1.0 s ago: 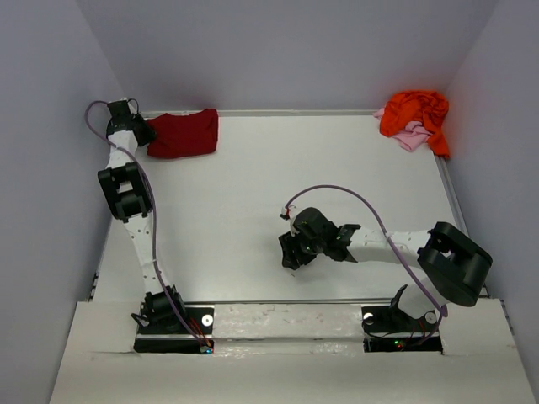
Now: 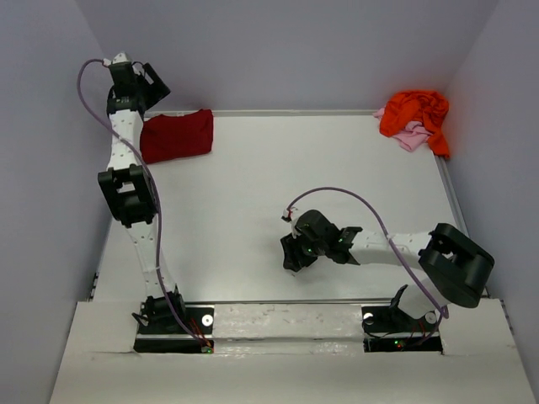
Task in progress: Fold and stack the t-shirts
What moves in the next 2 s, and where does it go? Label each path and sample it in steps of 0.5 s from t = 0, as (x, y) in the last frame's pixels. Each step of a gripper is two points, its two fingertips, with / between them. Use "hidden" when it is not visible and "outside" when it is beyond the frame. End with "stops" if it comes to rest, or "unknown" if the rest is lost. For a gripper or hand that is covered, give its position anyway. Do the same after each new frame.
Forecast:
left gripper: (168, 91)/(148, 108) (186, 130)/(165, 144) (190, 139)/(172, 149) (194, 125)/(173, 137) (201, 109)/(176, 123)

